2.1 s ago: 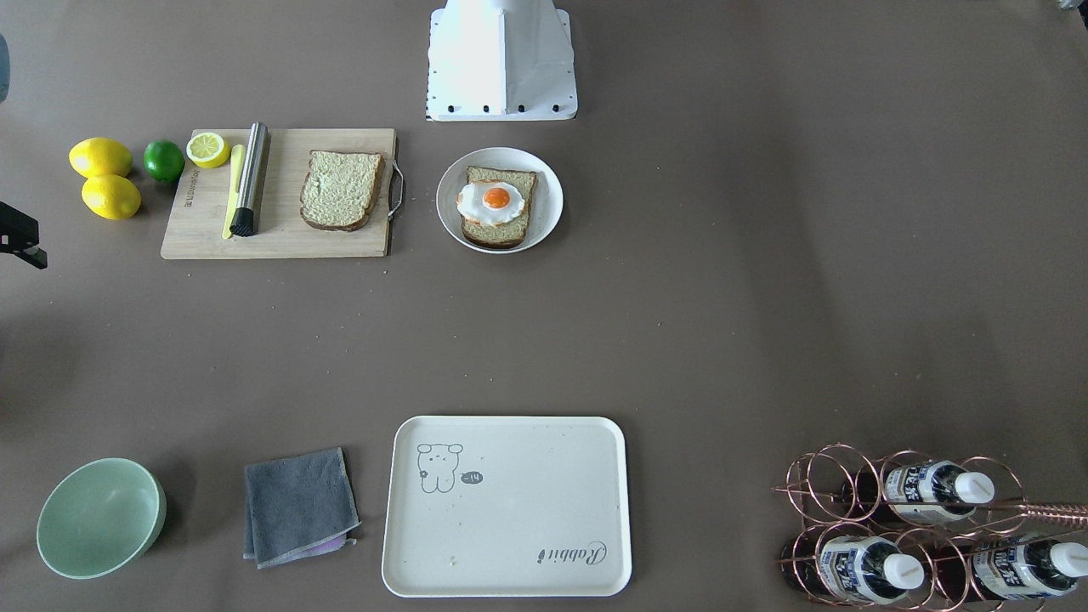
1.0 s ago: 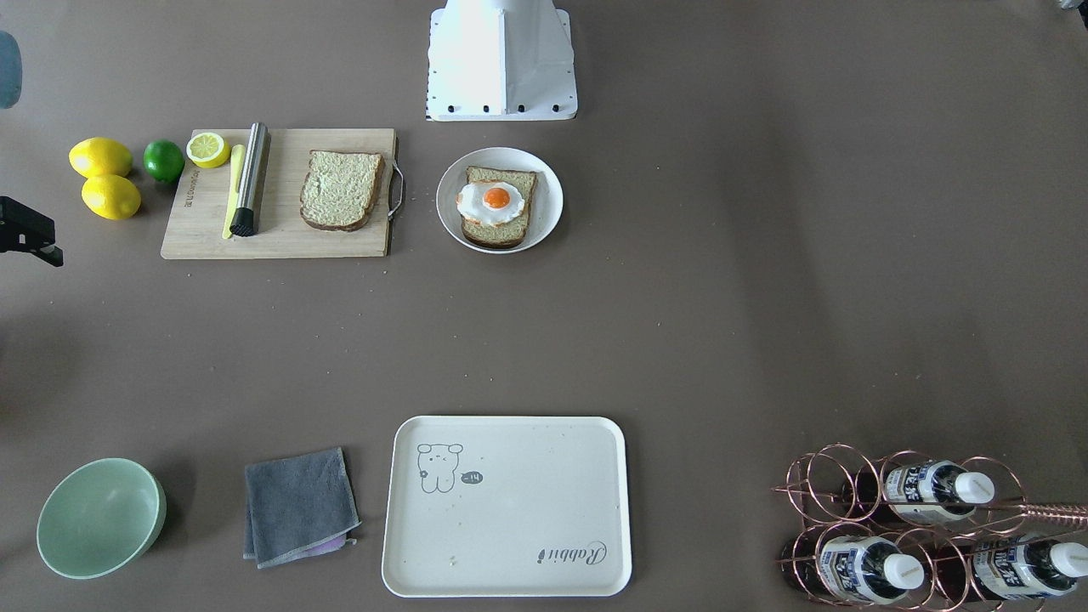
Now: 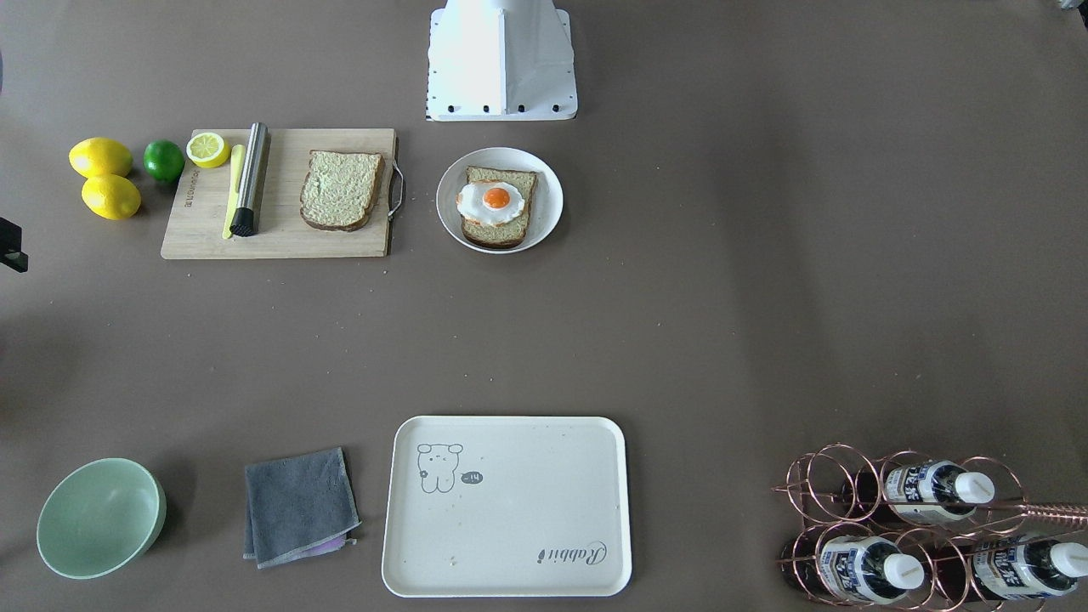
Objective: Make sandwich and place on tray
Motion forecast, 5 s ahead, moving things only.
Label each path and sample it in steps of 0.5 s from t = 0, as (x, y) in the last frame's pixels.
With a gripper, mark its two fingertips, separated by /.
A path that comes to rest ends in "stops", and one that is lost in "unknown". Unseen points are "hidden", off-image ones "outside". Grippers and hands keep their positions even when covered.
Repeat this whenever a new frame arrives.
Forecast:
robot's left gripper: outside outside outside outside outside/(1077, 177) outside/(1071, 174) outside/(1070, 173) stops
robot's right gripper: outside outside outside outside outside (119, 197)/(55, 221) (249, 179)/(199, 196) (321, 177)/(277, 187) (326, 183)/(289, 189) (325, 189)/(295, 193) (314, 195)/(308, 195)

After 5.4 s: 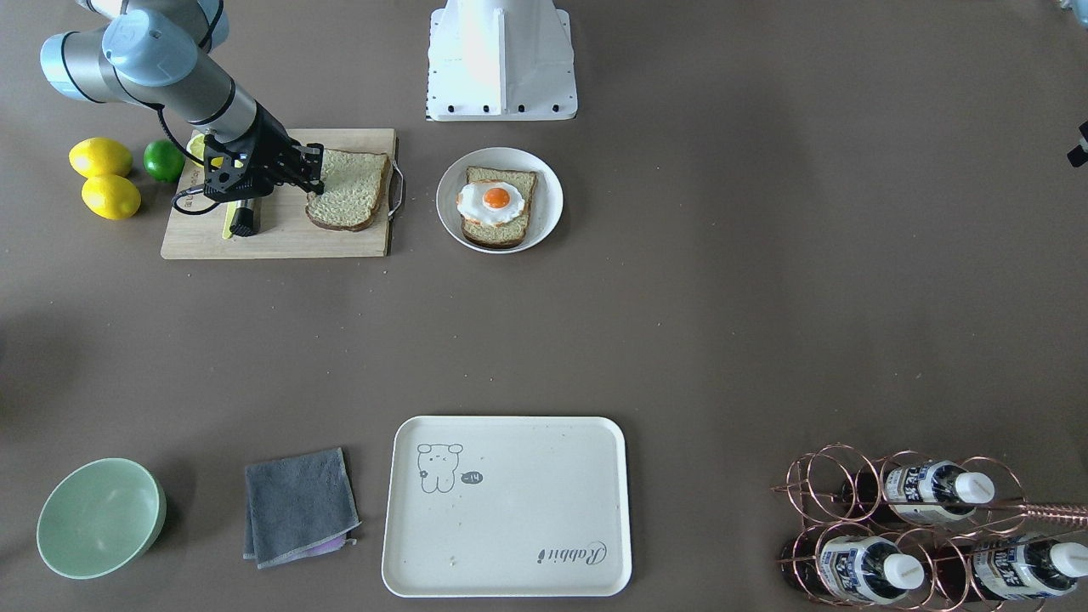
plain bread slice: (348, 189) (396, 185) (443, 181) (472, 182) (493, 186) stops
robot's left gripper: outside/(1070, 165) outside/(1070, 164) outside/(1070, 164) outside/(1071, 164) outside/(1070, 163) outside/(1070, 164) (1067, 167)/(1010, 163) (906, 183)/(853, 173) (733, 184)/(682, 175) (624, 181)/(574, 171) (597, 202)/(552, 193)
robot's right gripper: (322, 190)/(317, 191) (354, 182)/(350, 183) (435, 180)/(432, 181) (469, 179)/(466, 180) (476, 186)/(473, 187) (477, 189)/(470, 191) (481, 190)/(435, 200) (433, 217)/(380, 225) (303, 244)/(245, 256) (115, 258)/(49, 274) outside

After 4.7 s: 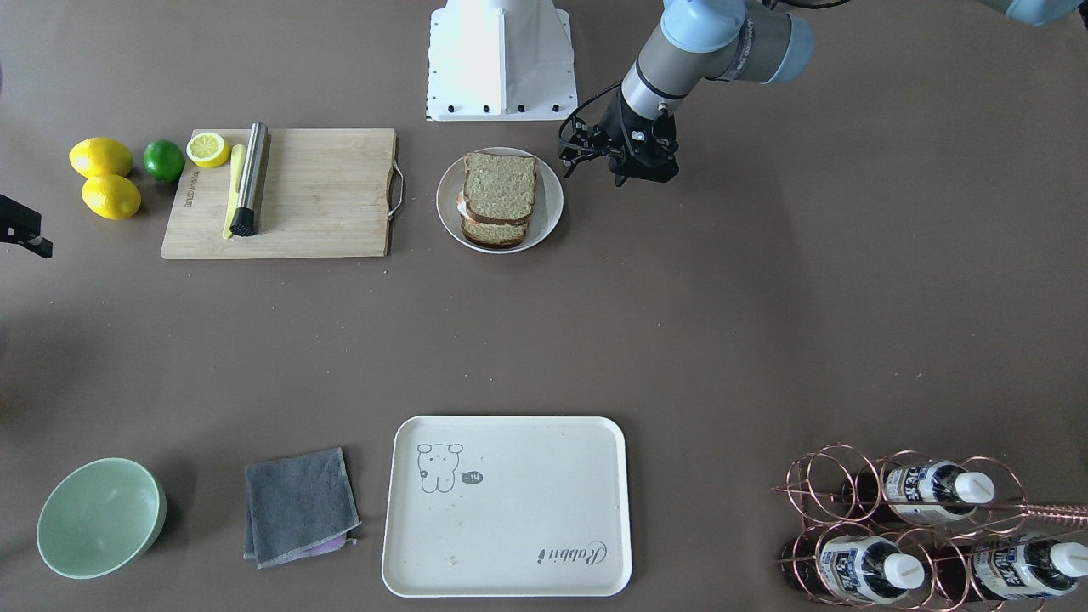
plain bread slice: (500, 189) (500, 189) (500, 189) (504, 199) (510, 214) (517, 230) (518, 328) (520, 425) (513, 462) (507, 479) (503, 479)
round white plate: (500, 201) (500, 201) (500, 201) (505, 211) (513, 228) (520, 245) (523, 343) (525, 440) (520, 477) (515, 495) (512, 496)
bread slice with fried egg: (496, 206) (496, 206) (496, 206) (501, 218) (509, 238) (517, 257) (518, 356) (520, 454) (514, 491) (508, 508) (505, 508)
robot's left gripper: (609, 189)/(559, 180) (592, 209)/(550, 201) (572, 216)/(538, 209) (553, 211)/(540, 208) (550, 213)/(548, 213) (582, 252)/(581, 252) (591, 365)/(589, 365) (597, 463)/(595, 463) (594, 495)/(592, 495) (586, 499)/(584, 499) (582, 500)/(580, 500)
robot's right gripper: (46, 252)/outside outside outside outside outside outside outside outside outside outside outside

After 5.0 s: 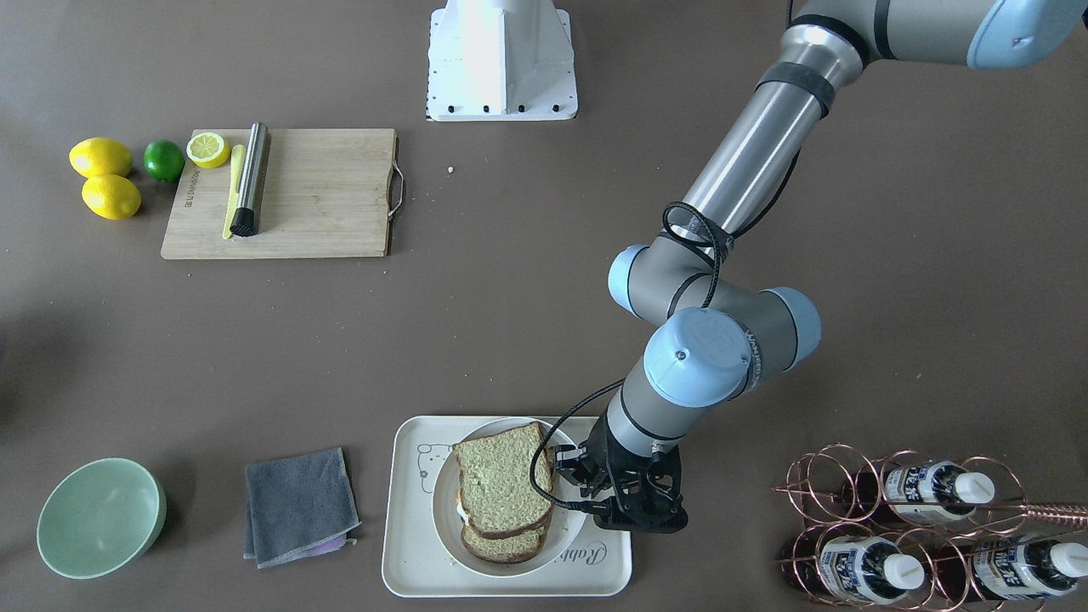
robot's left gripper: (582, 500)/(580, 500) (588, 500)/(577, 499) (596, 505)/(581, 505) (663, 486)/(638, 486) (812, 429)/(763, 422) (991, 328)/(920, 310) outside/(1072, 214) outside outside stops

